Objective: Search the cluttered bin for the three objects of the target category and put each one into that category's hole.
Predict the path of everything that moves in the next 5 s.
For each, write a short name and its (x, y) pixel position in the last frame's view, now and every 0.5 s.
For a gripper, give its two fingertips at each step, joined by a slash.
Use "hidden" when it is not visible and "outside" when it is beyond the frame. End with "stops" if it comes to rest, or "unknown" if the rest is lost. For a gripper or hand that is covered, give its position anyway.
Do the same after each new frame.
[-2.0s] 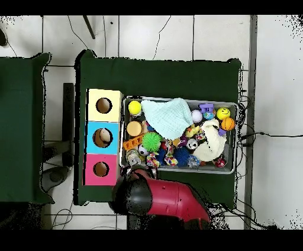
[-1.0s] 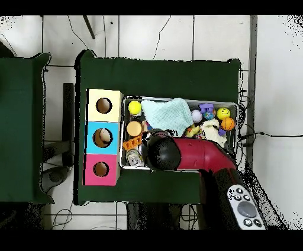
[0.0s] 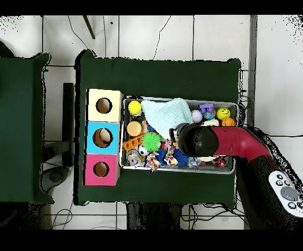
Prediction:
gripper: (176, 130)/(185, 128) (178, 129)/(186, 124) (185, 125)/(192, 118) (194, 124)/(200, 117) (193, 124)/(197, 117) (191, 127)/(194, 119) (192, 125)/(195, 117) (192, 124)/(194, 115) (191, 126)/(193, 118) (190, 131)/(192, 122) (189, 135)/(191, 127)

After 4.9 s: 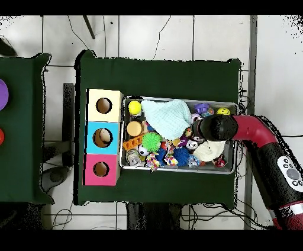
gripper: (189, 135)/(190, 126) (192, 136)/(193, 128) (192, 136)/(194, 128) (191, 136)/(192, 128) (193, 136)/(195, 128) (195, 137)/(197, 129) (194, 137)/(196, 129) (193, 137)/(194, 129) (189, 138)/(191, 130) (187, 136)/(189, 128) (187, 132)/(187, 131)

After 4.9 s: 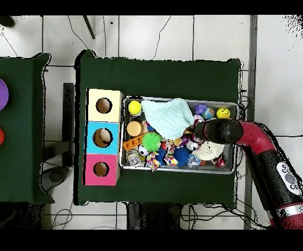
yellow plush duck: (191, 130) (191, 130) (190, 131) (187, 131) (176, 125) (153, 118) (131, 124) (120, 138) hidden hidden hidden
gripper: (187, 133)/(187, 131) (187, 132)/(187, 131) (188, 132)/(188, 131) (186, 131)/(186, 131) (178, 126)/(178, 126) (153, 117)/(153, 116) (126, 122)/(126, 122) (121, 139)/(121, 138) (114, 153)/(114, 153) (103, 157)/(103, 157) (102, 156)/(102, 156)

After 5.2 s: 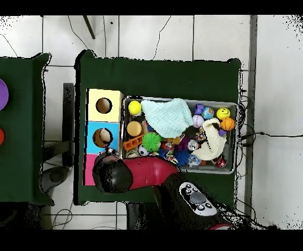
gripper: (104, 156)/(104, 156) (107, 159)/(107, 158) (107, 159)/(107, 159) (103, 160)/(103, 160) (97, 164)/(97, 163) (99, 164)/(99, 164) (100, 166)/(100, 165) (103, 171)/(103, 171) stops

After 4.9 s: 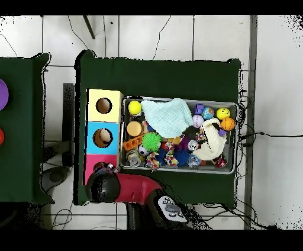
gripper: (105, 171)/(105, 171) (105, 172)/(105, 171) (105, 172)/(105, 171) (105, 172)/(105, 172) (105, 172)/(105, 172) (105, 172)/(105, 172) (101, 177)/(107, 170) (103, 178)/(110, 171) (107, 175)/(110, 172) (115, 169)/(115, 169) (125, 167)/(133, 160)

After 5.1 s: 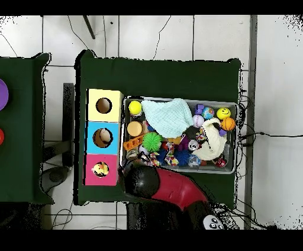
gripper: (129, 165)/(137, 158) (141, 153)/(149, 147) (150, 138)/(157, 131) (161, 125)/(169, 119) (168, 111)/(176, 105) (163, 108)/(170, 102) (155, 114)/(162, 108) (151, 117)/(157, 110) (147, 116)/(153, 109) (148, 115)/(154, 109) (153, 113)/(159, 107)

